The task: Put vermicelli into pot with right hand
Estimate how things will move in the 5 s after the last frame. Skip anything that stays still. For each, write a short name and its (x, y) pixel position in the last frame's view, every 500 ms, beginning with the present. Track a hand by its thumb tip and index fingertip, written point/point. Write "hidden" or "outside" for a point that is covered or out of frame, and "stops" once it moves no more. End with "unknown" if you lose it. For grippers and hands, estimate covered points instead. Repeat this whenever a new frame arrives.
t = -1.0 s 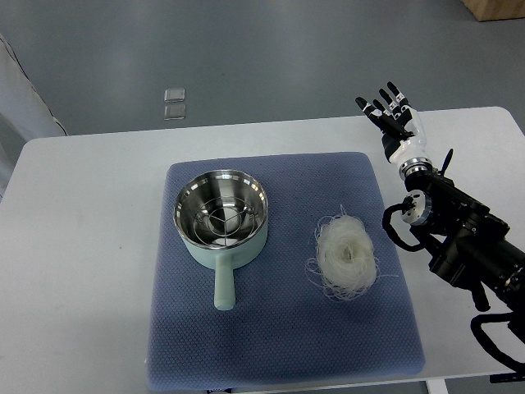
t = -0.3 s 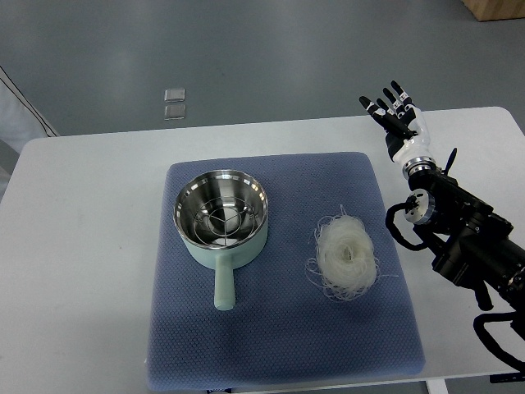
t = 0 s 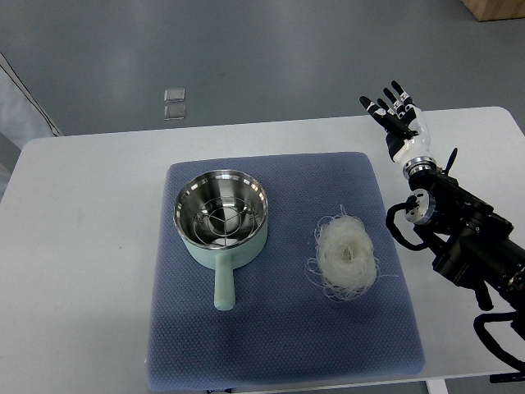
white vermicelli bundle: (345, 256) (345, 256) (345, 256) (345, 256) (345, 256) (345, 256) (345, 256) (346, 257) (350, 261) (338, 220) (294, 149)
right robot hand: (362, 98)/(394, 82) (361, 98)/(393, 80) (367, 86)/(399, 51) (370, 143)/(358, 85) (374, 198)/(325, 148) (371, 253)/(310, 219) (369, 273)/(308, 240) (365, 277)/(314, 248) (357, 268)/(330, 250) (339, 223)/(317, 205) (295, 150)/(270, 132)

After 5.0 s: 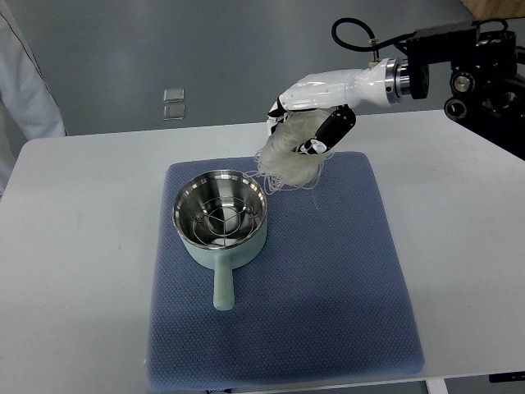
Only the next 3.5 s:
white vermicelli bundle: (294, 149) (245, 184) (195, 220) (200, 219) stops
right robot hand: (295, 150)/(270, 132) (253, 176)/(220, 160) (210, 203)/(170, 187) (222, 202)/(162, 160) (233, 174)/(176, 125) (294, 50)/(303, 0) (395, 64)/(428, 48) (375, 89)/(404, 76)

